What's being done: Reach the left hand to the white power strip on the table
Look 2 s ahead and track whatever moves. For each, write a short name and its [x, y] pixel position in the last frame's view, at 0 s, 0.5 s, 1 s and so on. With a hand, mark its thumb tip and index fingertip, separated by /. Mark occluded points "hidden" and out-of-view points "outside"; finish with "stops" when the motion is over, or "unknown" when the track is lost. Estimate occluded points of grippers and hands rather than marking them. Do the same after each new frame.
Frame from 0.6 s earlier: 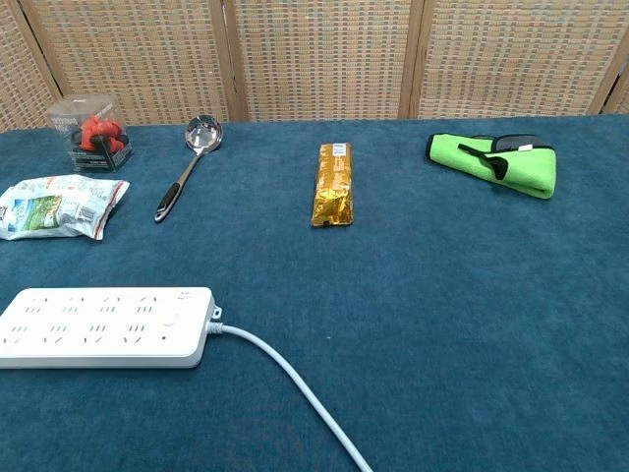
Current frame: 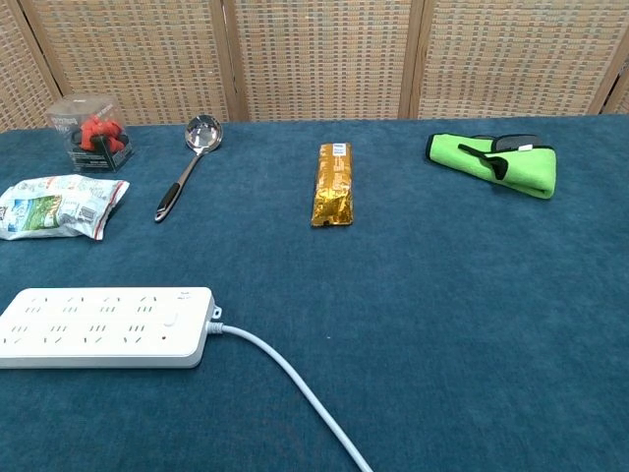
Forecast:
silver and black robot hand: outside [0, 261]/[46, 232] [73, 314]/[144, 291] [106, 333]/[171, 314] [109, 340]/[172, 319]

